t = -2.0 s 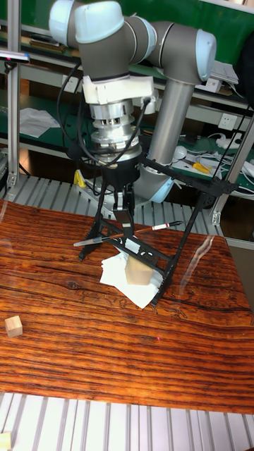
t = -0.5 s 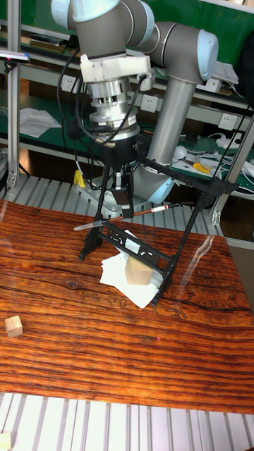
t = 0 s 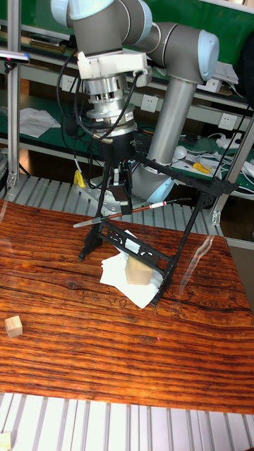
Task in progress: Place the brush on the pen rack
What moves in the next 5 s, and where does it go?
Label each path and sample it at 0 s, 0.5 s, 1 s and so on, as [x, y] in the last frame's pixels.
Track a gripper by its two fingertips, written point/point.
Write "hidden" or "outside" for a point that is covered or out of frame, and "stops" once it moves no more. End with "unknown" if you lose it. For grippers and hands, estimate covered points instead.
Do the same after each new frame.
brown calligraphy brush with clear cap: [125, 214] [127, 211] [130, 212] [131, 216] [132, 221] [131, 225] [128, 230] [125, 234] [126, 237] [129, 238] [133, 239]
black two-finger gripper: [127, 214]/[128, 210] [129, 212]/[130, 208] [131, 212]/[132, 208] [133, 216]/[133, 213] [134, 221]/[135, 217] [134, 225]/[134, 221] [132, 229]/[131, 225] [130, 233]/[128, 229] [131, 235]/[129, 232] [135, 236]/[132, 233] [138, 237]/[135, 233]

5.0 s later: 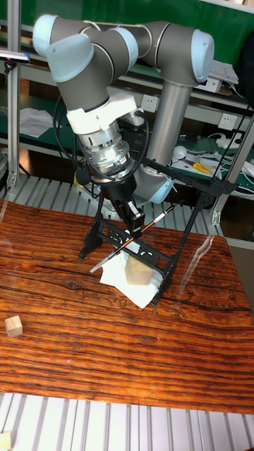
brown calligraphy brush with clear cap: [133, 239] [130, 239] [129, 239] [129, 238] [129, 238] [130, 238] [128, 239] [127, 240] [125, 242] [123, 241] [121, 242]
black two-finger gripper: [138, 237]/[135, 233] [135, 238]/[132, 234] [133, 238]/[131, 234] [133, 237]/[131, 234] [134, 237]/[131, 233] [134, 237]/[132, 233] [132, 238]/[130, 234] [131, 240]/[129, 236] [129, 241]/[127, 237] [127, 241]/[125, 237] [124, 242]/[123, 238]

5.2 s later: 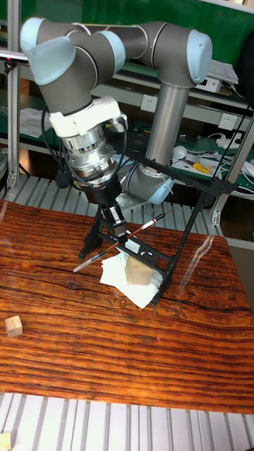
brown calligraphy brush with clear cap: [119, 243] [111, 247] [103, 251] [102, 251] [106, 248] [114, 245] [120, 238] [125, 233] [125, 228] [125, 225] [125, 222]
black two-finger gripper: [123, 242]/[122, 238] [115, 246]/[114, 242] [107, 251]/[106, 247] [107, 251]/[106, 247] [111, 248]/[110, 245] [118, 245]/[117, 241] [124, 238]/[123, 234] [129, 232]/[128, 228] [129, 227]/[128, 224] [129, 224]/[128, 220] [129, 221]/[128, 218]

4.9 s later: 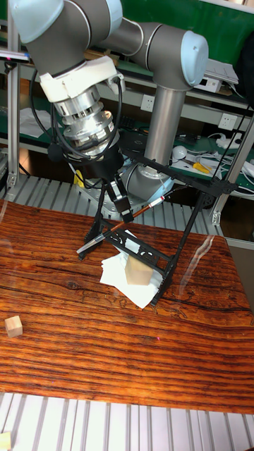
brown calligraphy brush with clear cap: [125, 222] [125, 221] [124, 220] [123, 219] [125, 220] [127, 220] [127, 220] [128, 219] [129, 219] [131, 220] [133, 222]
black two-finger gripper: [129, 221]/[128, 218] [128, 220]/[127, 217] [127, 219]/[126, 216] [127, 219]/[126, 215] [129, 219]/[128, 216] [130, 220]/[129, 216] [131, 219]/[130, 215] [132, 218]/[131, 215] [133, 218]/[132, 215] [136, 219]/[134, 216] [138, 221]/[136, 217]

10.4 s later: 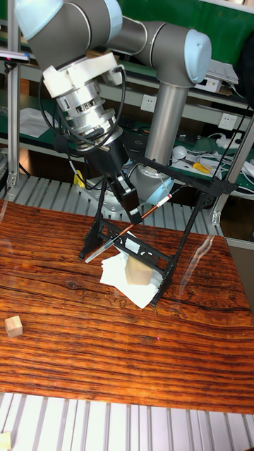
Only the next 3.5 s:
brown calligraphy brush with clear cap: [133, 225] [131, 224] [129, 222] [130, 221] [131, 220] [133, 219] stops
black two-finger gripper: [138, 224]/[136, 220] [135, 223]/[133, 219] [133, 221]/[131, 217] [134, 219]/[132, 216] [136, 218]/[134, 215] [137, 217]/[135, 214] stops

